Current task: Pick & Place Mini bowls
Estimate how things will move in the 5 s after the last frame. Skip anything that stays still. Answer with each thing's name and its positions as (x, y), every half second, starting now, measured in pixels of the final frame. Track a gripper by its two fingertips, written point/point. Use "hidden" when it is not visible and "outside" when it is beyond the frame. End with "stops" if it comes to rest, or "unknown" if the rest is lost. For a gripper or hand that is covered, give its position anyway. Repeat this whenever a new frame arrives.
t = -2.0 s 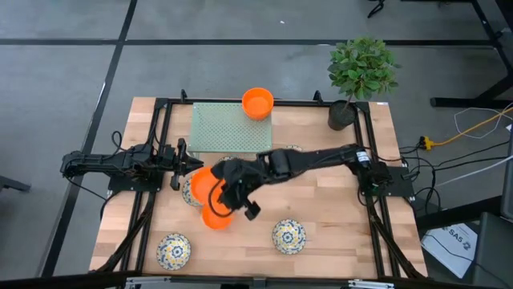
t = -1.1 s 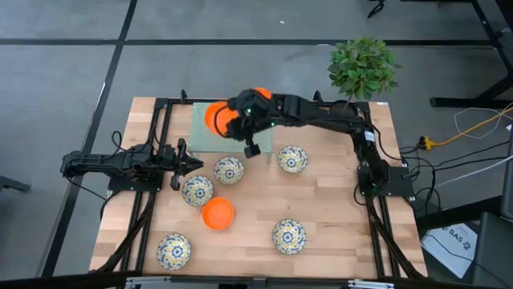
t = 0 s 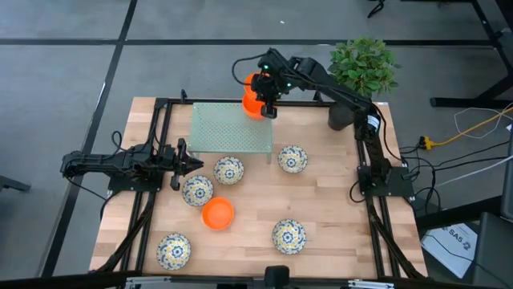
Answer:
orange bowl: (261, 88) (260, 92) (259, 96) (258, 100) stops
robot's right gripper: (257, 99)/(257, 99) (255, 103)/(255, 103) (254, 106)/(254, 105) (254, 106)/(254, 106) (256, 109)/(256, 107) (255, 111)/(257, 103) (259, 106)/(260, 101) (256, 106)/(257, 104) (246, 123)/(246, 122) (239, 161)/(239, 159) (241, 187)/(240, 183)

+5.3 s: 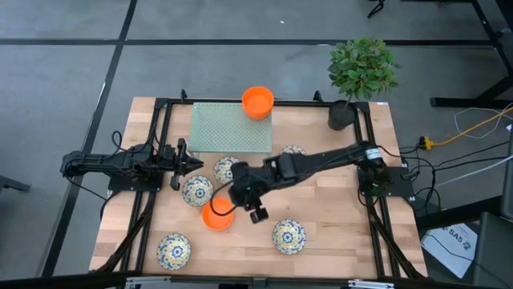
orange bowl: (217, 214) (217, 214) (217, 214) (217, 214) (217, 214) (218, 214) (222, 207) (225, 206) (225, 201) (222, 181) (222, 160)
robot's right gripper: (236, 204)/(233, 195) (227, 209)/(223, 200) (228, 210)/(226, 206) (227, 214)/(225, 208) (228, 223)/(224, 216) (232, 223)/(228, 217) (229, 220)/(229, 219) (231, 219)/(231, 219) (233, 217)/(233, 217) (229, 204)/(229, 204) (222, 172)/(222, 172)

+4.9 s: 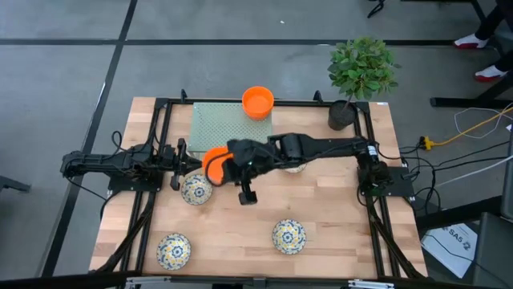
orange bowl: (220, 165) (233, 140) (247, 114) (258, 94) (258, 97) stops
robot's right gripper: (222, 180)/(222, 180) (225, 137)/(225, 136) (239, 102)/(240, 102) (250, 100)/(250, 100) (250, 100)/(250, 100) (249, 102)/(249, 102) (248, 105)/(249, 104) (247, 106)/(250, 101) (241, 109)/(245, 102) (236, 144)/(239, 136) (242, 185)/(244, 175)

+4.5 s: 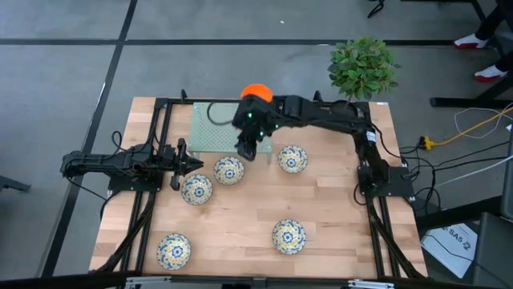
blue and yellow patterned bowl: (289, 237) (289, 237) (289, 237) (289, 237) (289, 237) (289, 237) (289, 236) (289, 236) (288, 234) (285, 232) (276, 229)
robot's right gripper: (236, 144)/(239, 136) (242, 185)/(244, 175) (264, 214)/(267, 205) (269, 227)/(272, 217) (282, 248)/(283, 237) (289, 257)/(289, 246) (287, 261)/(287, 250) (288, 253)/(289, 243) (286, 254)/(286, 244) (282, 246)/(282, 245) (278, 250)/(278, 249)

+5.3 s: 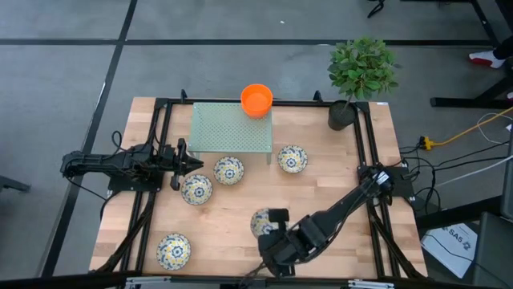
blue and yellow patterned bowl: (268, 225) (252, 188) (236, 151) (226, 129) stops
robot's right gripper: (269, 243)/(269, 242) (241, 206)/(241, 205) (233, 164)/(232, 163) (229, 144)/(228, 143) (228, 143)/(227, 142) (228, 139)/(228, 137) (225, 141)/(225, 139) (226, 142)/(226, 140) (225, 143)/(222, 135) (226, 142)/(223, 130) (235, 156)/(232, 144)

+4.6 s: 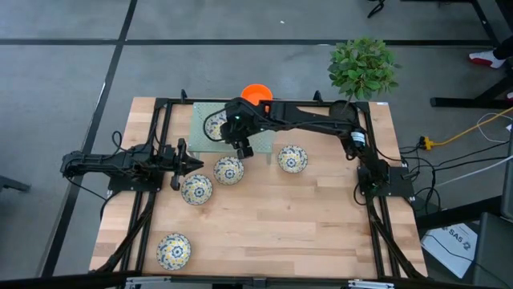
robot's right gripper: (226, 142)/(224, 130) (240, 163)/(237, 151) (264, 181)/(262, 170) (271, 185)/(270, 176) (284, 179)/(285, 172) (288, 181)/(289, 175) (285, 177)/(286, 170) stops

